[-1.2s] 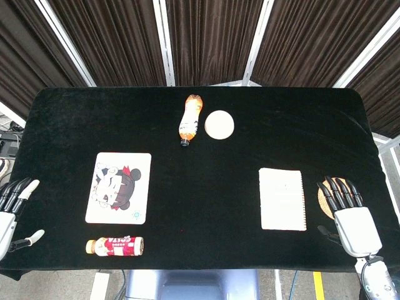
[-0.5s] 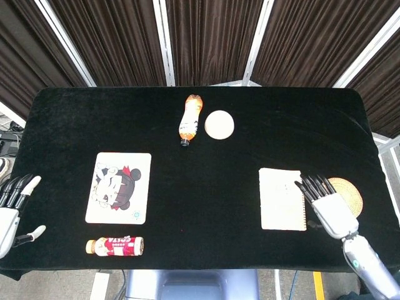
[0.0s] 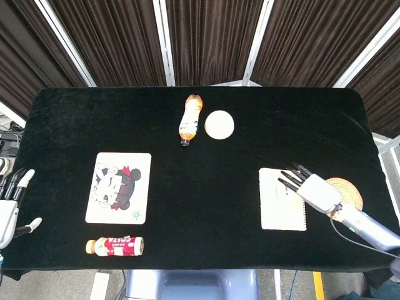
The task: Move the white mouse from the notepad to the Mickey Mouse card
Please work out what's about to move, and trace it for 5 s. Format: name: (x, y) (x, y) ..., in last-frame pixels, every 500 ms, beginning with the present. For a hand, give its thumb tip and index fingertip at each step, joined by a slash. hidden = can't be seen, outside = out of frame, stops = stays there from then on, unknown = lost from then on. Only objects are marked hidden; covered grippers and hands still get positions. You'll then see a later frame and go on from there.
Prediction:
white computer mouse: (284, 196) (284, 196) (283, 197) (266, 195) (224, 202) (201, 210) stops
left robot hand: (41, 219)/(33, 171) (39, 217)/(32, 169) (39, 217)/(32, 169) (42, 218)/(35, 170) (39, 219)/(31, 171) (33, 220)/(24, 171) (34, 219)/(25, 171) (54, 210)/(56, 163) (121, 206)/(122, 170) (199, 204)/(194, 181) (217, 211)/(210, 191)
right robot hand: (287, 193)/(278, 179) (274, 199)/(260, 188) (271, 200)/(262, 192) (257, 201)/(250, 195) (213, 211)/(208, 211) (190, 219)/(184, 223) (189, 216)/(179, 216) (261, 193)/(245, 178) (302, 201)/(295, 170) (330, 217)/(336, 172) (333, 219)/(340, 173)

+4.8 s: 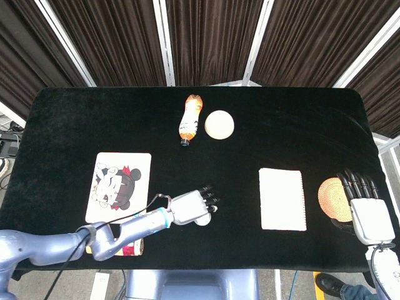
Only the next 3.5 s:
white computer mouse: (200, 211) (199, 210) (181, 200) (121, 190) (116, 193) stops
left robot hand: (216, 209)/(211, 186) (218, 216)/(208, 199) (202, 209)/(197, 191) (151, 198)/(145, 178) (133, 204)/(131, 185) (134, 206)/(143, 183) (124, 187)/(128, 158) (88, 188)/(98, 146)
right robot hand: (331, 220)/(338, 174) (336, 217)/(344, 171) (333, 219)/(340, 173) (330, 221)/(335, 175) (327, 219)/(332, 174) (327, 219)/(334, 174) (325, 221)/(331, 175) (324, 222)/(329, 176)

